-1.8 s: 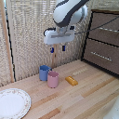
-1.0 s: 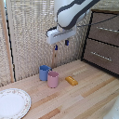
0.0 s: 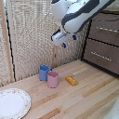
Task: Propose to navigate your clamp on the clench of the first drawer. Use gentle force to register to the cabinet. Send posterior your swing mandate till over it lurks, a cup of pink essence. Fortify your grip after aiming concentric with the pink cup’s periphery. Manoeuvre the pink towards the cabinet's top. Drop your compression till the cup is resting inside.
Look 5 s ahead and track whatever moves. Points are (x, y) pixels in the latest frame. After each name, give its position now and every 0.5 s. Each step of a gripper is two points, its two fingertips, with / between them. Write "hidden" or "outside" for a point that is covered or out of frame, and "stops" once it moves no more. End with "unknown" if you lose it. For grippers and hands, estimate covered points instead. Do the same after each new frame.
gripper: (74, 40)/(65, 46) (78, 36)/(70, 44) (81, 31)/(73, 41) (85, 29)/(78, 40) (87, 28)/(80, 38) (92, 29)/(85, 39) (100, 27)/(94, 37) (108, 25)/(103, 35) (117, 25)/(112, 36) (113, 27)/(109, 37) (110, 28)/(109, 31)

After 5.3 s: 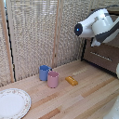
brown fabric drawer: (105, 30) (102, 33) stops
gripper: (106, 30)/(106, 31) (98, 33)/(98, 35) (97, 34)/(96, 37) (92, 27)/(90, 37) (84, 27)/(81, 39) (81, 33)/(76, 43) (81, 39)/(75, 48) (80, 46)/(72, 54) (77, 53)/(69, 59) (74, 58)/(64, 62) (71, 62)/(61, 64)

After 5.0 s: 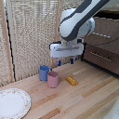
pink cup: (53, 79) (53, 79) (53, 79) (53, 79) (53, 80) (53, 80) (54, 78) (58, 66) (63, 55) (67, 36) (73, 19)
gripper: (71, 62)/(61, 64) (67, 66)/(57, 66) (64, 71)/(53, 71) (63, 76)/(52, 76) (65, 80)/(54, 80) (62, 80)/(57, 80) (60, 80)/(60, 80) (66, 71)/(66, 71) (70, 56)/(69, 56) (74, 37)/(73, 37) (79, 20)/(78, 20)

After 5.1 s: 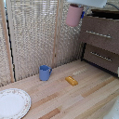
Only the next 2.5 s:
pink cup: (74, 15) (82, 8) (90, 6) (97, 3) (106, 6) (109, 6)
gripper: (80, 18)/(79, 18) (88, 11)/(87, 11) (96, 5)/(95, 4) (104, 1)/(103, 1) (113, 7)/(113, 7) (117, 6)/(117, 6)

